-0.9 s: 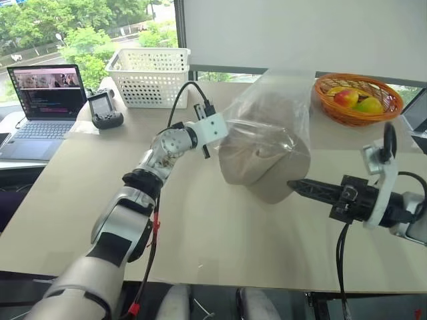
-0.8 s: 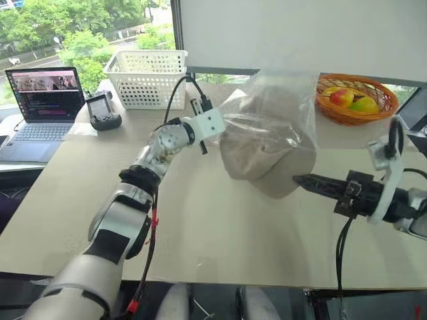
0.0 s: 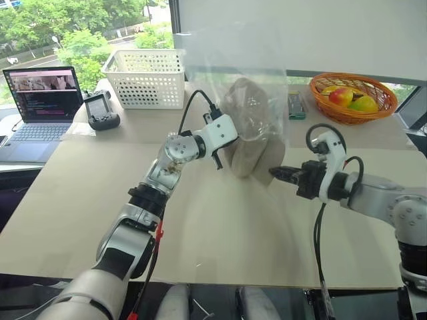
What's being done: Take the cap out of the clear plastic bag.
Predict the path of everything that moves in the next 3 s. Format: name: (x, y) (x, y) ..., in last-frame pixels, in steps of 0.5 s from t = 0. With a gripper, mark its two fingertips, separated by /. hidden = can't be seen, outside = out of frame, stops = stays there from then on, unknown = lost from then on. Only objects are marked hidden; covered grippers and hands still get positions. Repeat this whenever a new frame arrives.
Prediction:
beige cap: (252, 131) (268, 154) (285, 149) (332, 123) (356, 123) (351, 141) (345, 159)
clear plastic bag: (238, 81) (248, 120) (246, 134) (231, 138) (222, 142) (219, 144) (217, 146)
left gripper: (232, 133)/(235, 137) (215, 126)/(217, 129) (203, 121)/(205, 124) (185, 125)/(187, 128) (175, 128)/(180, 136) (176, 128)/(185, 145) (177, 129)/(190, 154)
right gripper: (270, 169)/(268, 171) (297, 174)/(296, 176) (335, 177)/(334, 180) (371, 156)/(370, 159) (383, 140)/(376, 143) (383, 137)/(367, 142) (383, 135)/(357, 142)

